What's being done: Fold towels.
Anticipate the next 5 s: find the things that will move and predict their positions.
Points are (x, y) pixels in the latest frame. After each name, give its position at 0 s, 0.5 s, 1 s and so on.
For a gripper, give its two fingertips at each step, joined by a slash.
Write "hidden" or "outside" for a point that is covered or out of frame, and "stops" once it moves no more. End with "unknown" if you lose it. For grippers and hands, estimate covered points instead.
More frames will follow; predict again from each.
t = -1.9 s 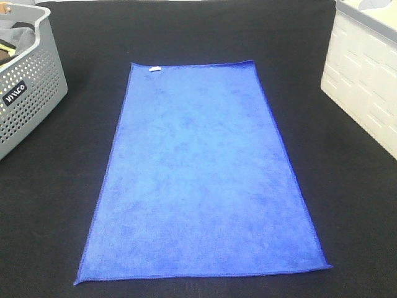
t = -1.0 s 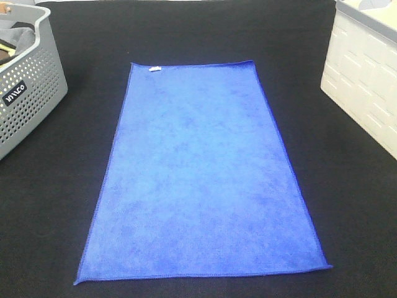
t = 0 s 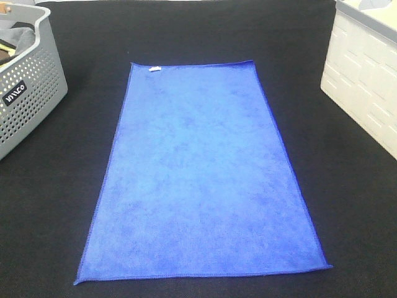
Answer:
left gripper: outside outside outside outside outside outside outside (55, 188)/(21, 212) (84, 198)/(57, 224) (109, 208)/(90, 231) (122, 219)/(113, 230)
right gripper: outside outside outside outside outside outside outside (321, 206)/(374, 223) (302, 212)/(348, 230) (290, 220)/(324, 237) (291, 229)/(310, 241)

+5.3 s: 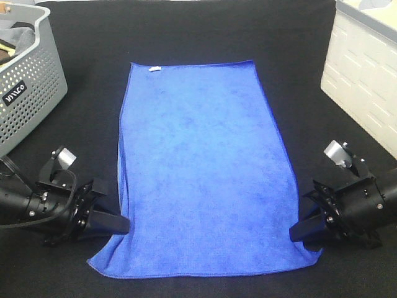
blue towel: (203, 175) (200, 182) (196, 198) (195, 180) (200, 150) (203, 122) (200, 99) (197, 106) (195, 114) stops
left gripper: (129, 225)/(126, 230) (108, 238)/(105, 243) (81, 266)/(77, 272) (79, 226)/(77, 231) (101, 155)/(99, 160) (122, 92)/(120, 96) (133, 53)/(131, 57) (129, 66)/(126, 70) (143, 68)/(115, 78) (143, 97)/(103, 104) (123, 121)/(93, 131)
right gripper: (291, 234)/(303, 243) (303, 239)/(312, 247) (319, 267)/(326, 273) (318, 216)/(322, 222) (307, 142)/(310, 146) (294, 81)/(297, 85) (282, 54)/(285, 58) (269, 69)/(274, 73) (262, 77)/(285, 82) (263, 91)/(289, 100) (267, 118)/(294, 128)

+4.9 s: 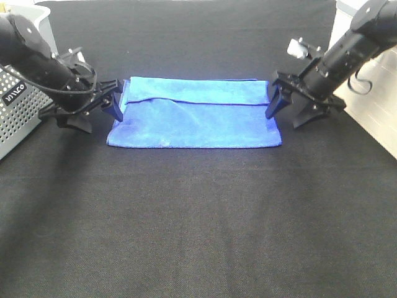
blue towel: (195, 114) (196, 114) (197, 116) (189, 131) (184, 145) (183, 123) (183, 123) (183, 124) (184, 124) (175, 121) (167, 115)
left gripper: (122, 120)/(91, 131) (134, 123)/(107, 134) (131, 136)/(126, 138) (112, 157)/(108, 158) (96, 165)/(91, 167) (107, 115)/(102, 116) (122, 109)/(107, 113) (134, 109)/(94, 121) (132, 119)/(102, 127) (114, 109)/(106, 111) (119, 87)/(110, 89)
right gripper: (267, 117)/(295, 127) (267, 126)/(292, 134) (266, 135)/(270, 133) (271, 142)/(276, 140) (276, 158)/(281, 157) (264, 112)/(268, 111) (254, 112)/(267, 115) (246, 104)/(279, 115) (248, 102)/(281, 112) (248, 102)/(281, 112) (249, 99)/(282, 109)

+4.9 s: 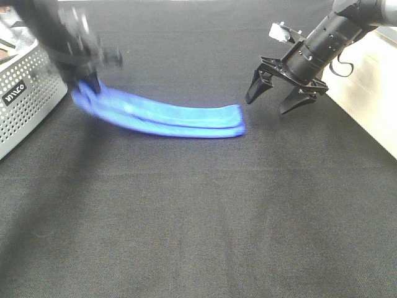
blue towel: (160, 116) (185, 114) (200, 117) (200, 118) (201, 119) stops
left gripper: (99, 91)/(91, 93) (174, 75)/(162, 78) (229, 86)/(196, 99) (189, 44)/(157, 66) (154, 22)/(125, 51) (153, 25)/(123, 53) (151, 28)/(122, 55) outside outside outside outside
right gripper: (248, 102)/(281, 112) (251, 90)/(285, 100) (259, 76)/(296, 87) (219, 58)/(251, 79) (170, 67)/(201, 91) (194, 89)/(225, 109) (218, 112)/(250, 127) (253, 88)/(291, 99) (287, 64)/(332, 71) (315, 45)/(365, 49) outside

